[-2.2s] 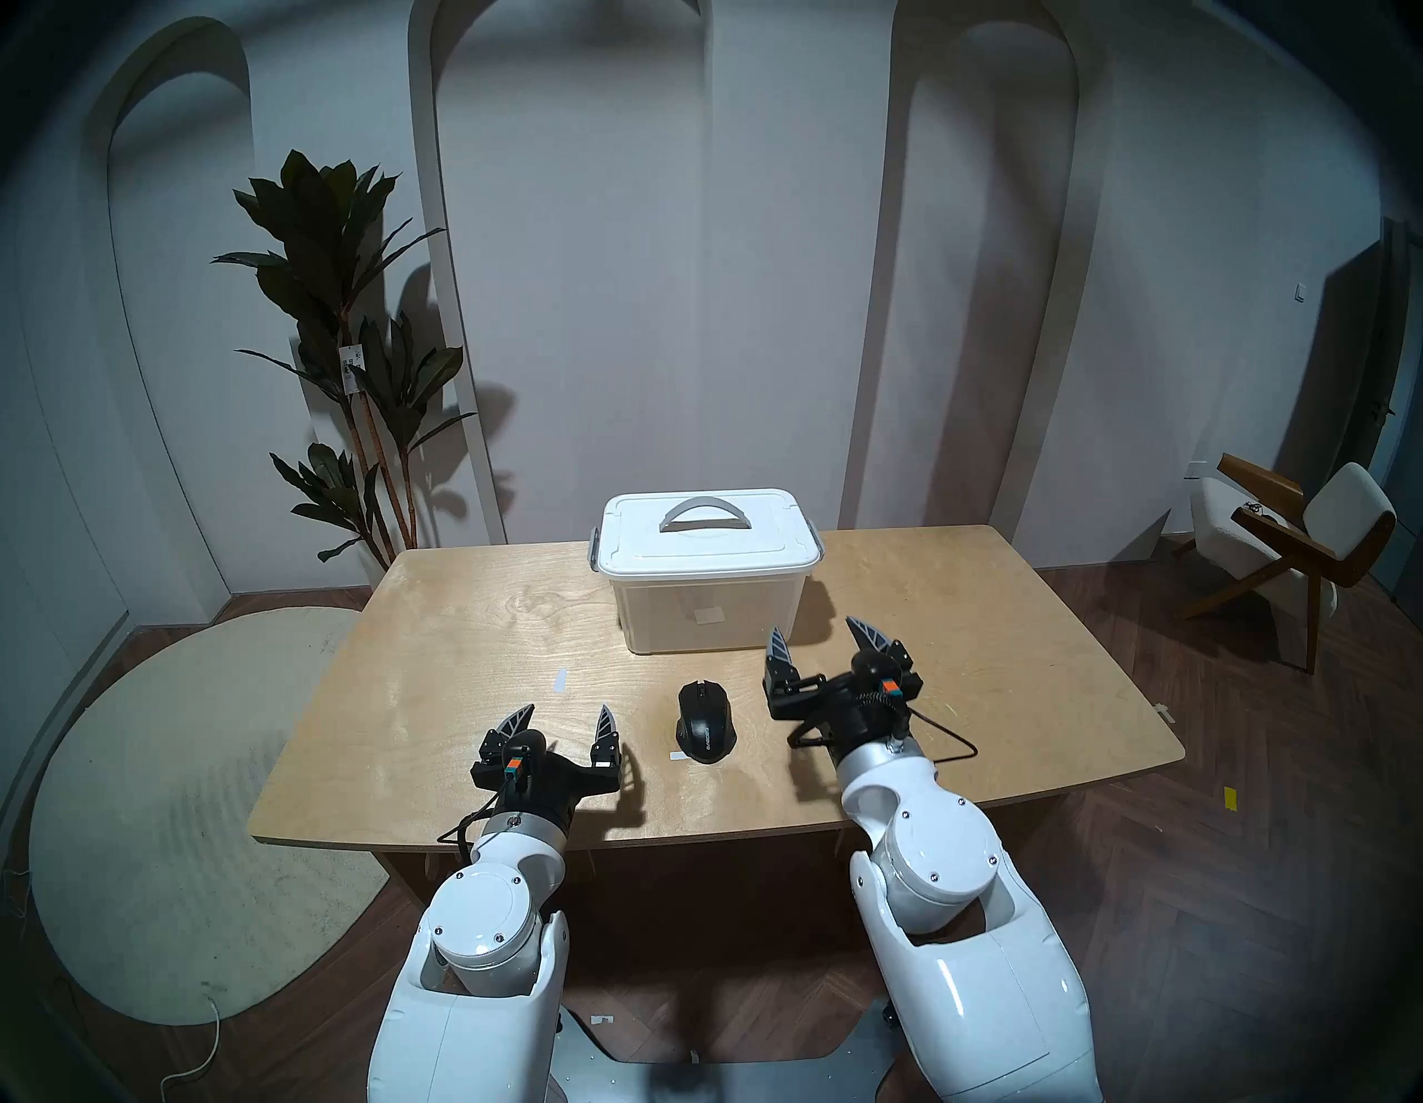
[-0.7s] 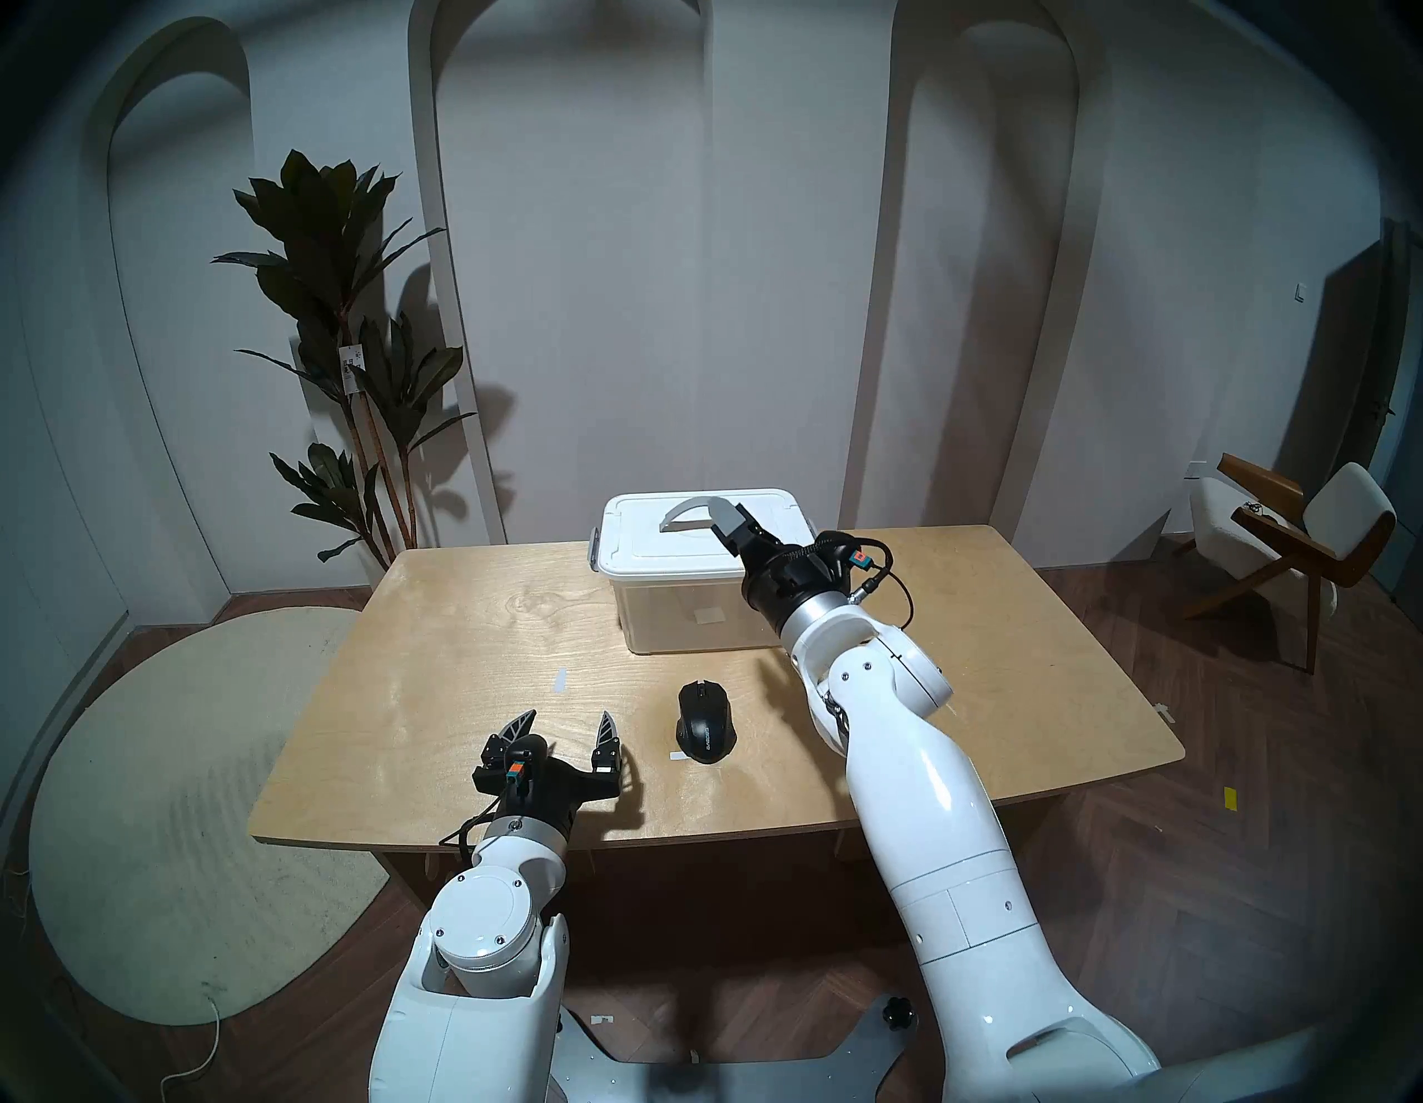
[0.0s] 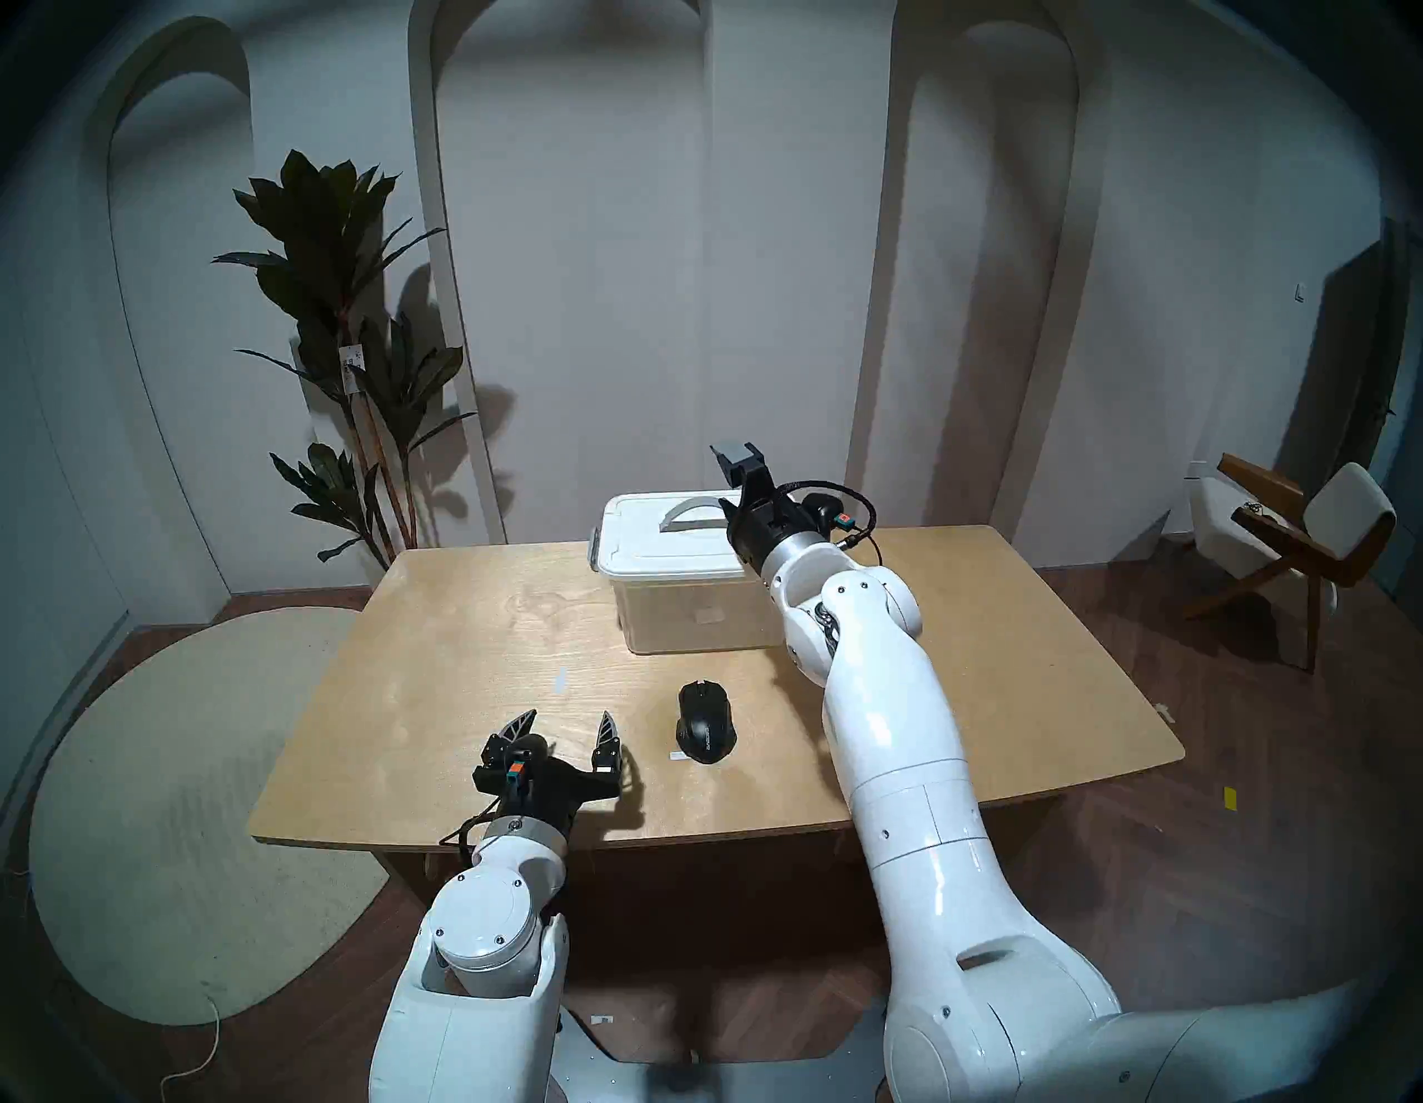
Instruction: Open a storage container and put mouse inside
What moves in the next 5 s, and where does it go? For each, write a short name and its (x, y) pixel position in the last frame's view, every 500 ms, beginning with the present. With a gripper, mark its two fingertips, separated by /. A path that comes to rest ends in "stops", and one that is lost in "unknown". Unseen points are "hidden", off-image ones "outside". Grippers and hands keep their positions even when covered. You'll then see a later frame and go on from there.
white container lid with grey handle: (705, 532) (705, 532) (704, 529) (698, 518) (677, 494) (698, 438) (831, 410) (991, 469) (978, 572) (913, 647) (906, 685)
right gripper: (723, 503)/(714, 447) (711, 507)/(703, 456) (705, 504)/(699, 453) (694, 496)/(692, 459) (670, 478)/(671, 456) (691, 428)/(691, 409) (822, 403)/(822, 385) (980, 460)/(982, 442) (974, 564)/(975, 545) (920, 636)/(914, 615) (909, 674)/(894, 645)

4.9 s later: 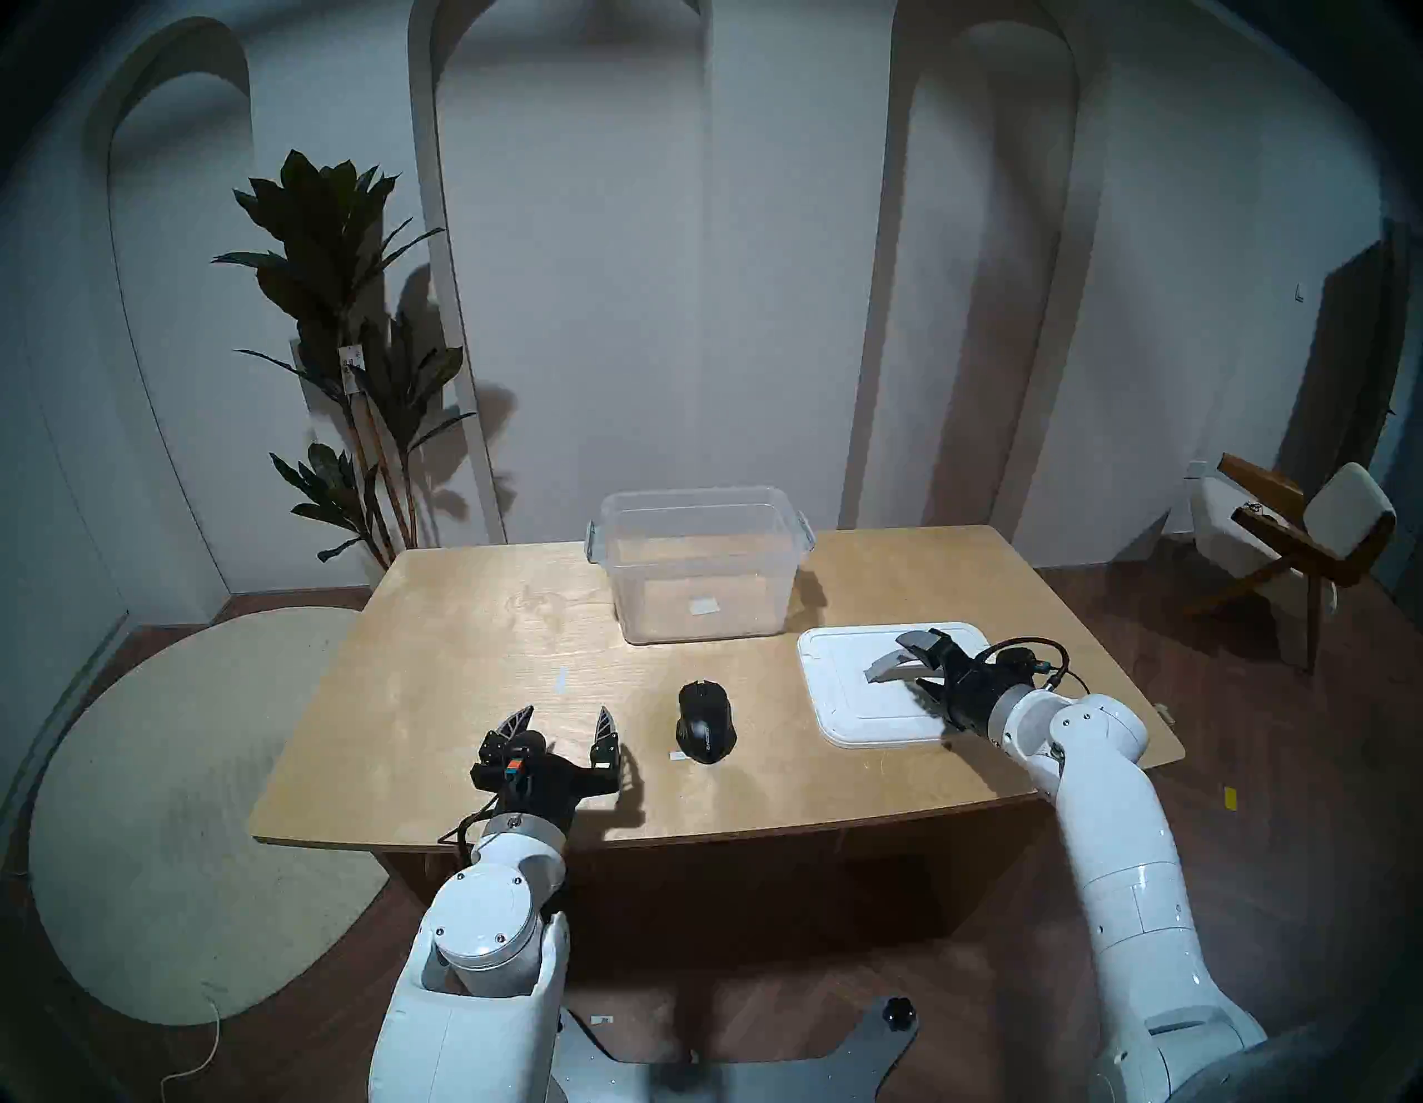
right gripper: (912, 663)/(898, 638) (917, 701)/(900, 659) (921, 700)/(905, 665) (913, 671)/(915, 654) (960, 632)/(1002, 611) (996, 598)/(1069, 578) (989, 592)/(1060, 587) (994, 613)/(1056, 595) (957, 620)/(1007, 601) (940, 620)/(983, 603) (940, 614)/(978, 595)

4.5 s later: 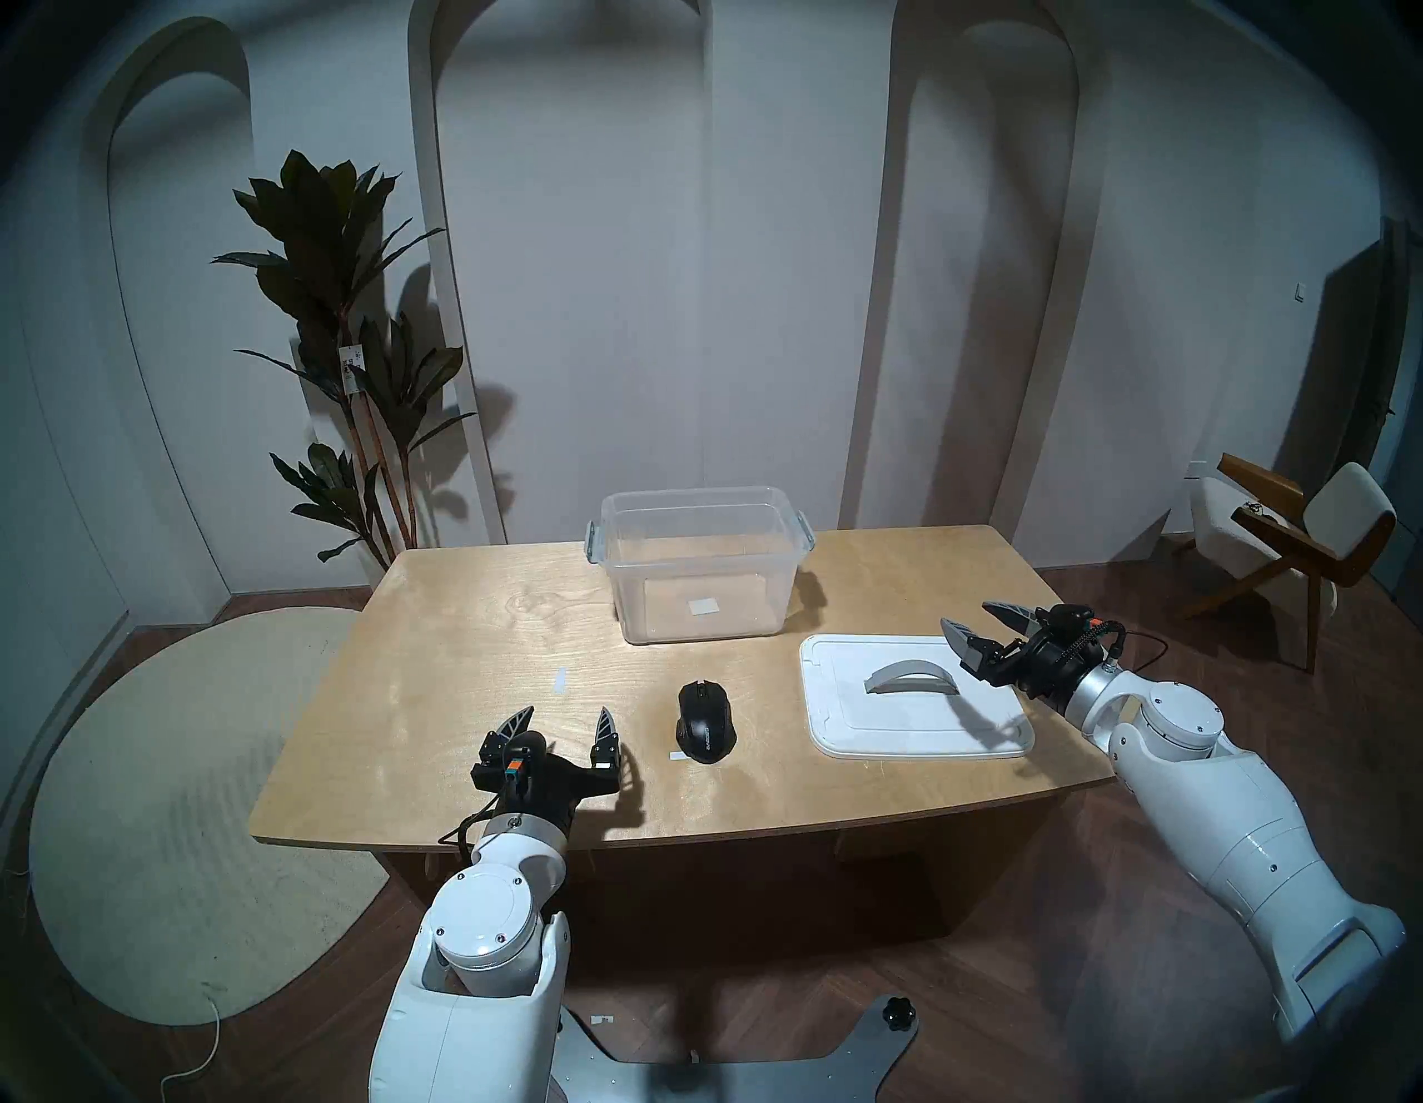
left gripper: (531, 705)/(605, 707) (550, 708)/(623, 710) (569, 712)/(640, 714) (585, 714)/(656, 716) (592, 726)/(664, 727) (674, 741)/(749, 749) (700, 750)/(779, 762) (689, 749)/(763, 761) (677, 729)/(752, 737) (665, 733)/(738, 729) (664, 729)/(734, 720)
right gripper: (940, 620)/(983, 603) (940, 614)/(978, 595) (940, 607)/(974, 587) (938, 603)/(974, 583) (942, 605)/(978, 585) (952, 614)/(985, 596) (957, 628)/(988, 608) (951, 629)/(982, 609) (949, 648)/(977, 627) stops

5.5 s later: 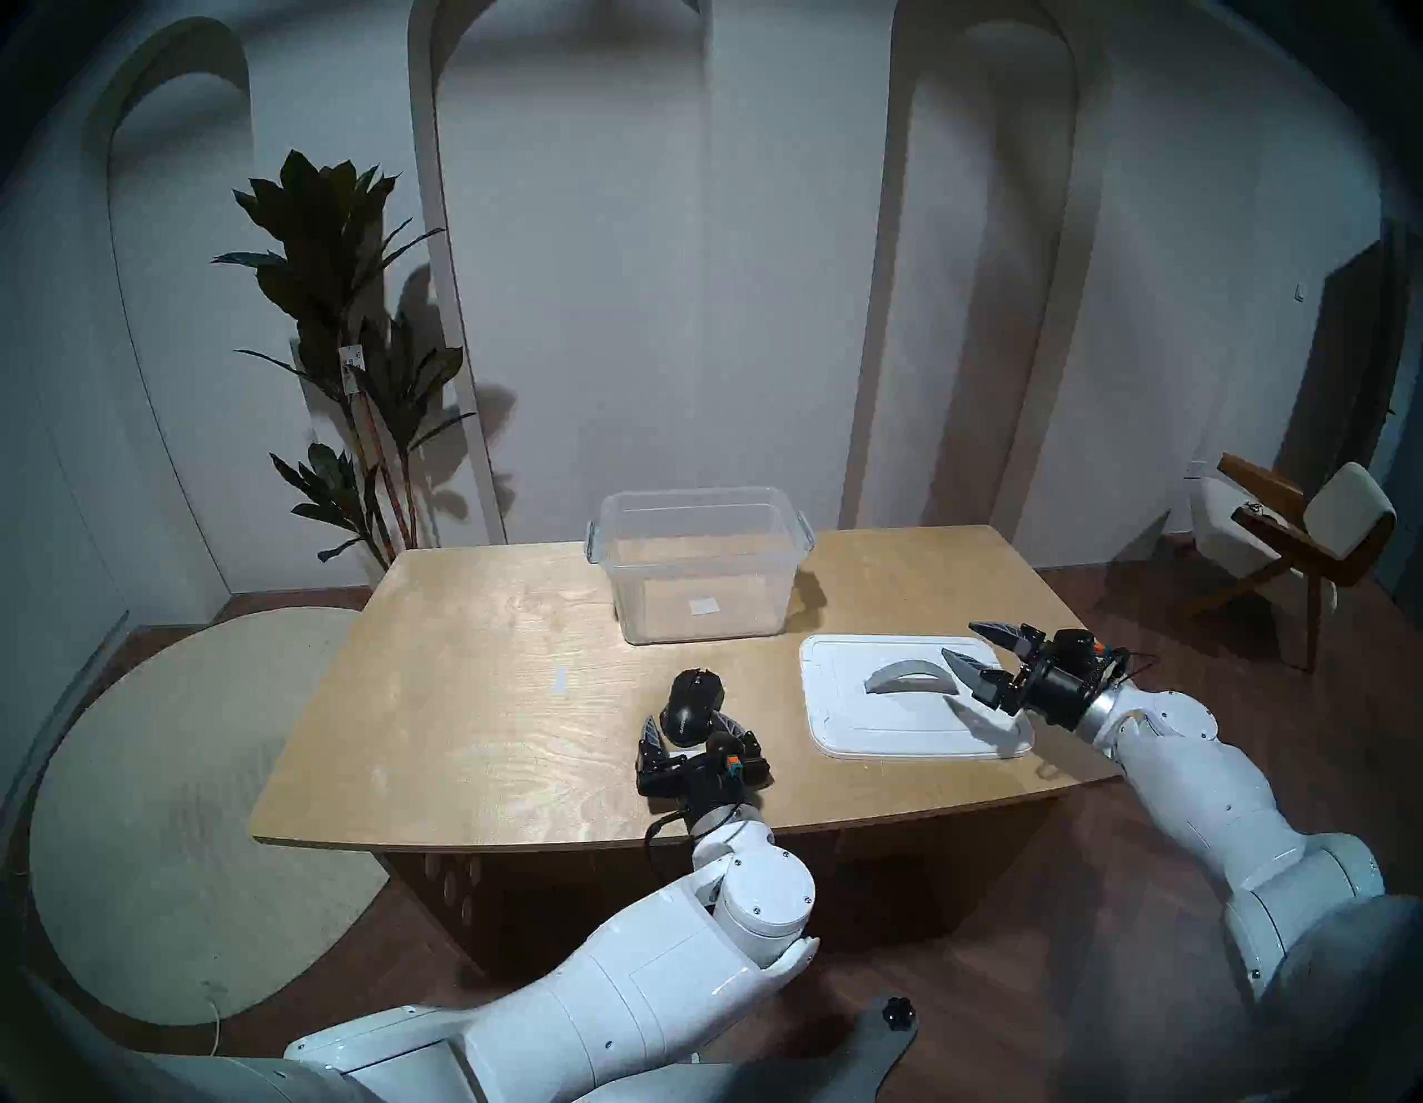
black computer mouse: (691, 707) (676, 701) (663, 689) (665, 676) (645, 685) (615, 616) (585, 547) (616, 532) (647, 517) (678, 503) (695, 524)
left gripper: (651, 718)/(723, 716) (636, 698)/(707, 707) (629, 687)/(689, 698) (636, 669)/(689, 687) (618, 676)/(672, 696) (587, 610)/(641, 627) (556, 545)/(611, 558) (590, 529)/(642, 542) (624, 514)/(672, 526) (658, 498)/(703, 509) (671, 502)/(720, 514)

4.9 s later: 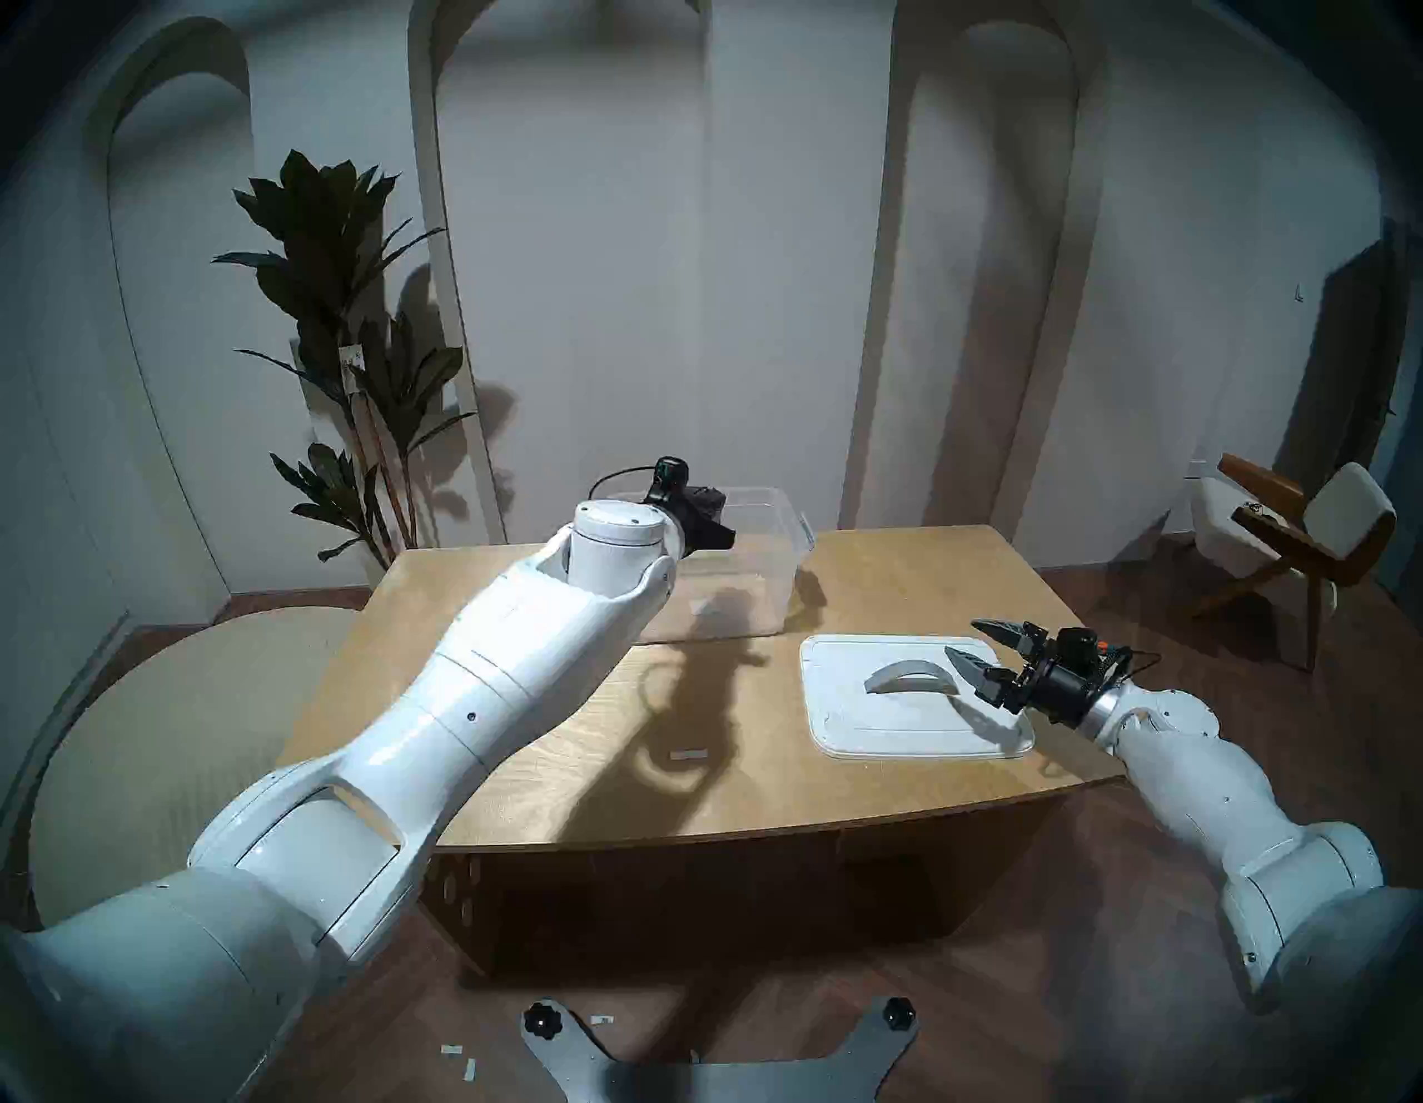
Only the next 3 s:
black computer mouse: (696, 507) (691, 594) hidden (672, 614) stops
left gripper: (674, 503)/(718, 514) (660, 498)/(725, 516) (645, 447)/(734, 474) (609, 454)/(683, 474) (538, 469)/(616, 483) (527, 497)/(607, 507) (521, 515)/(596, 519)

